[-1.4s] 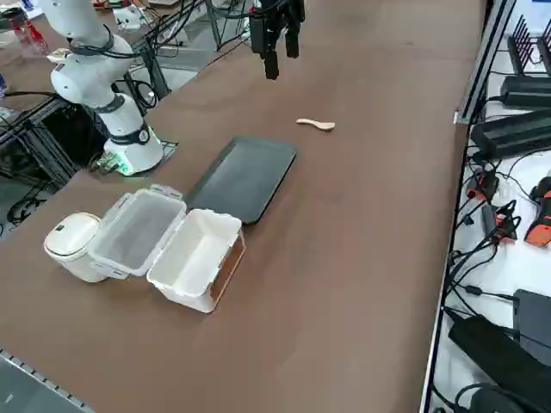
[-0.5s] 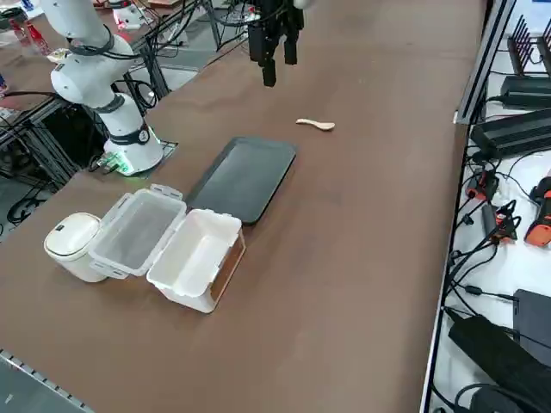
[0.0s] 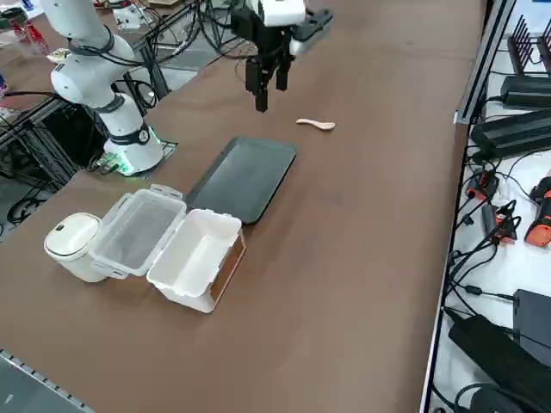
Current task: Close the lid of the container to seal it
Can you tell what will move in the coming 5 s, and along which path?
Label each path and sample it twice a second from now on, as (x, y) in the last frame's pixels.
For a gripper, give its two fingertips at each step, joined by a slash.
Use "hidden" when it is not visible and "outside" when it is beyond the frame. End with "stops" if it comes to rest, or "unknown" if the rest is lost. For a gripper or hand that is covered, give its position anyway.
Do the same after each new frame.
gripper: (260, 110)/(281, 90) (240, 135)/(261, 120) (220, 155)/(239, 148) (197, 167)/(215, 165) (186, 172)/(204, 173) (175, 179)/(193, 184) (174, 188)/(188, 194) (173, 192)/(181, 195) (169, 198)/(172, 199) (161, 206)/(162, 206) (159, 211)/(159, 211)

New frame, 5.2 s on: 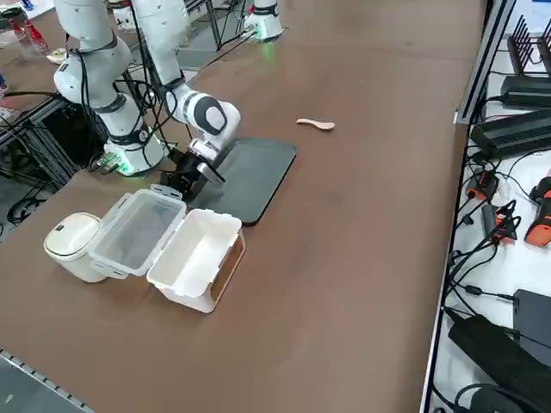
translucent hinged container lid: (138, 231) (138, 231) (138, 231) (138, 230) (137, 230) (141, 230) (159, 236) (178, 242) (192, 246) stops
gripper: (156, 214)/(157, 214) (155, 214)/(155, 215) (155, 215)/(155, 215) (153, 215)/(153, 215) (152, 214)/(152, 215) (153, 213)/(154, 214) (157, 207)/(157, 208) (162, 203)/(163, 203) (170, 202)/(171, 202) (182, 191)/(182, 191) (191, 195)/(191, 195)

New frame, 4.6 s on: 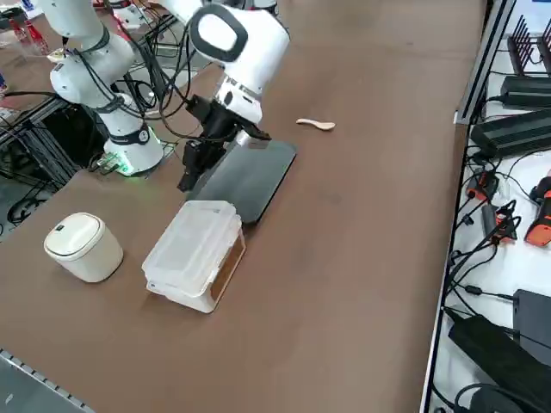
gripper: (184, 189)/(185, 189) (193, 200)/(193, 200) (191, 225)/(192, 224) (200, 234)/(201, 234) (202, 239)/(202, 238) (202, 240)/(202, 240) (199, 235)/(199, 234) (197, 205)/(197, 204) (200, 175)/(201, 175) (207, 118)/(207, 118) (204, 80)/(220, 67)

